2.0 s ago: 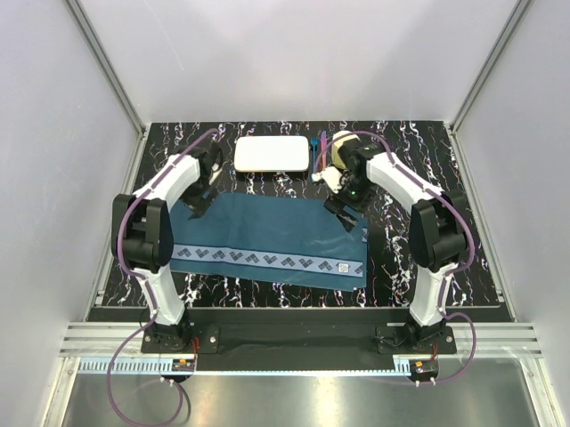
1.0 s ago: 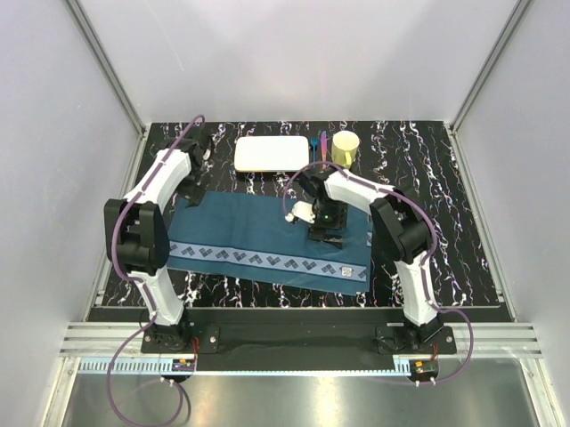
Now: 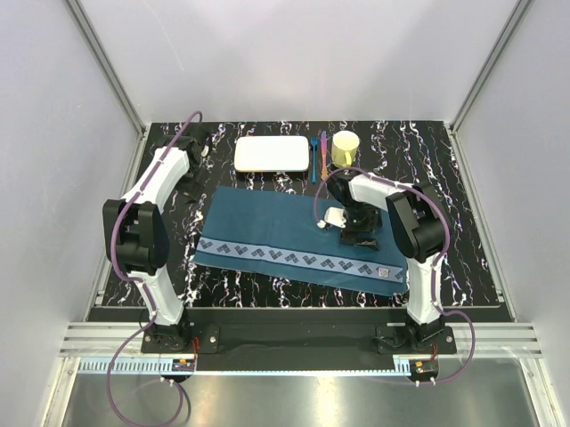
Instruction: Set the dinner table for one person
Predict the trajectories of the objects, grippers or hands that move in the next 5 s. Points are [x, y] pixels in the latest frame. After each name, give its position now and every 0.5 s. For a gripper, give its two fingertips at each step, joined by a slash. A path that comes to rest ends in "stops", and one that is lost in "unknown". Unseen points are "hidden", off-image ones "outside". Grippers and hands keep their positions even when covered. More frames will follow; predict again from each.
blue patterned placemat: [306, 238] [313, 240] [316, 241] stops
robot's left gripper: [156, 189]/[184, 202] [156, 189]/[185, 202] [157, 189]/[186, 202] [166, 191]/[195, 203] [200, 196]/[224, 209] [209, 187]/[231, 200] [213, 180]/[236, 189] [209, 184]/[232, 194] [202, 190]/[224, 201] [214, 160]/[235, 174] [256, 200]/[267, 218]
robot's right gripper: [378, 248]/[380, 227] [390, 249]/[387, 225] [394, 249]/[389, 225] [368, 227]/[371, 201] [355, 207]/[372, 187] [355, 200]/[373, 183] [354, 201]/[372, 184] [354, 199]/[372, 182] [354, 199]/[372, 182] [361, 219]/[375, 205] [372, 222]/[372, 222]

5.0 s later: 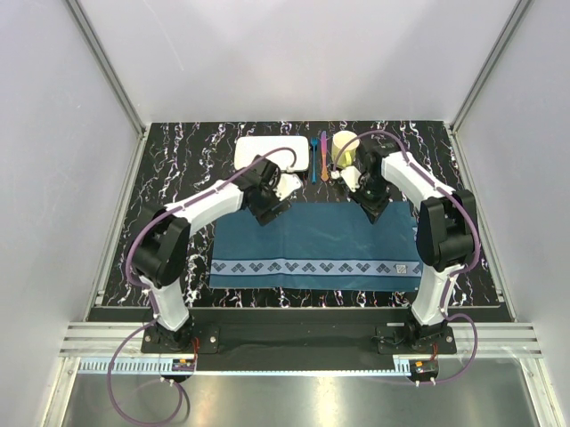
robot's left gripper: [257, 201]/[268, 219] [267, 205]/[275, 225] [273, 233]/[274, 234] [276, 234]/[276, 234] [282, 244]/[282, 244] [281, 250]/[281, 255] [280, 248]/[281, 270] [270, 219]/[277, 244] [271, 223]/[271, 223] [284, 239]/[284, 239] [284, 245]/[284, 245]

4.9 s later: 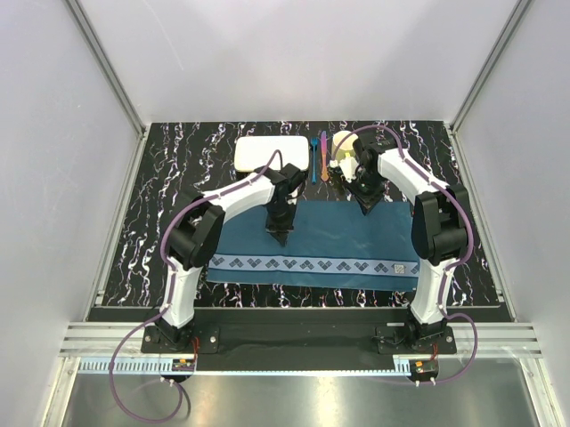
robot's left gripper: [285, 245]/[285, 245] [280, 246]/[280, 246] [277, 247]/[300, 247] [275, 247]/[302, 247] [264, 241]/[292, 243] [248, 223]/[276, 227] [238, 198]/[266, 201] [237, 195]/[263, 197] [237, 197]/[264, 198] [235, 201]/[262, 202] [233, 199]/[259, 202]

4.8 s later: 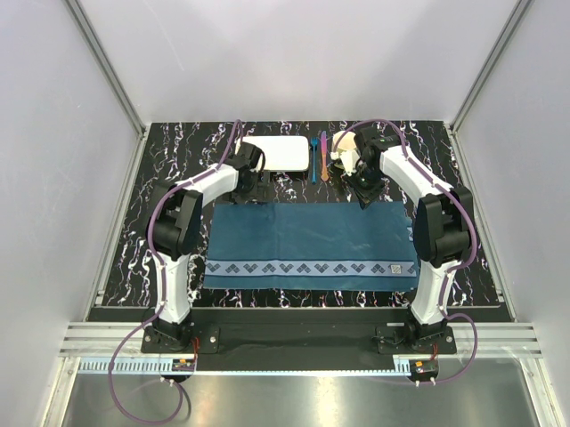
robot's left gripper: [234, 201]/[261, 203] [230, 181]/[257, 184] [240, 139]/[259, 162] [268, 161]/[268, 188] [267, 161]/[267, 187] [267, 160]/[269, 183] [249, 157]/[262, 179] [217, 136]/[241, 142] [234, 161]/[253, 158] [234, 159]/[250, 153] [241, 161]/[253, 154]
robot's right gripper: [363, 207]/[363, 207] [363, 205]/[365, 204] [370, 188]/[382, 176] [370, 170]/[391, 149] [377, 166]/[395, 147] [378, 163]/[397, 145] [378, 161]/[397, 143] [381, 168]/[399, 149] [387, 170]/[404, 150] [392, 169]/[410, 149] [390, 155]/[409, 135]

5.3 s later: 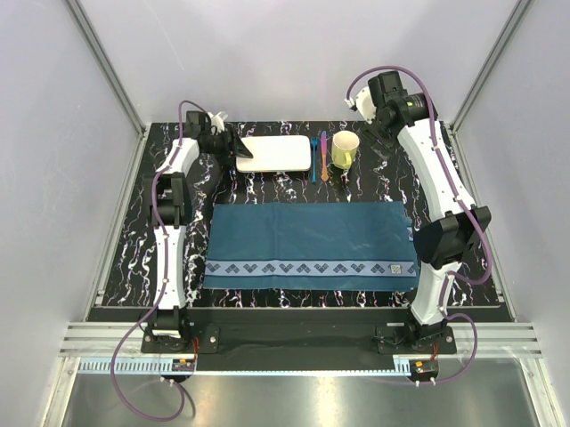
white rectangular plate: [273, 154] [278, 160] [278, 161] [273, 169] [272, 177] [280, 170] [300, 202] [307, 212] [308, 225] stops
robot's left gripper: [241, 163]/[252, 157] [246, 168]/[246, 168] [245, 168]/[245, 168] [234, 164]/[235, 164] [239, 187]/[239, 187] [242, 174]/[242, 174] [264, 207]/[264, 207] [270, 216]/[270, 216] [271, 231]/[271, 231] [273, 232]/[273, 232] [273, 236]/[274, 236]
robot's right gripper: [389, 153]/[408, 133] [390, 152]/[409, 133] [389, 153]/[409, 134] [387, 158]/[405, 139] [382, 161]/[400, 143] [384, 167]/[401, 149] [388, 174]/[404, 155] [392, 179]/[410, 160] [397, 186]/[414, 167] stops

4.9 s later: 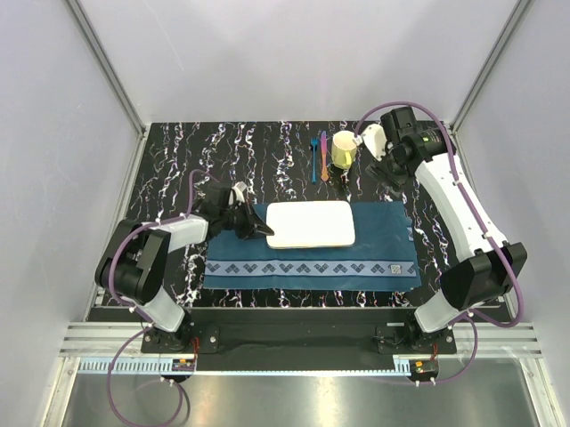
white rectangular plate: [310, 224] [313, 238] [311, 241] stops
robot's left gripper: [273, 233]/[273, 233] [275, 246]/[275, 246] [273, 250]/[273, 250] [277, 250]/[277, 249] [278, 248]/[278, 248] [278, 248]/[278, 248] [276, 251]/[279, 249] [271, 251]/[281, 244] [258, 216]/[265, 213] [240, 223]/[240, 223] [226, 228]/[226, 228]
robot's right gripper: [398, 189]/[414, 169] [399, 189]/[415, 169] [402, 188]/[419, 168] [402, 188]/[420, 168] [402, 191]/[419, 171] [402, 191]/[419, 171] [402, 191]/[419, 171] [402, 190]/[420, 170] [402, 190]/[420, 170] [402, 175]/[420, 155] [402, 175]/[420, 154]

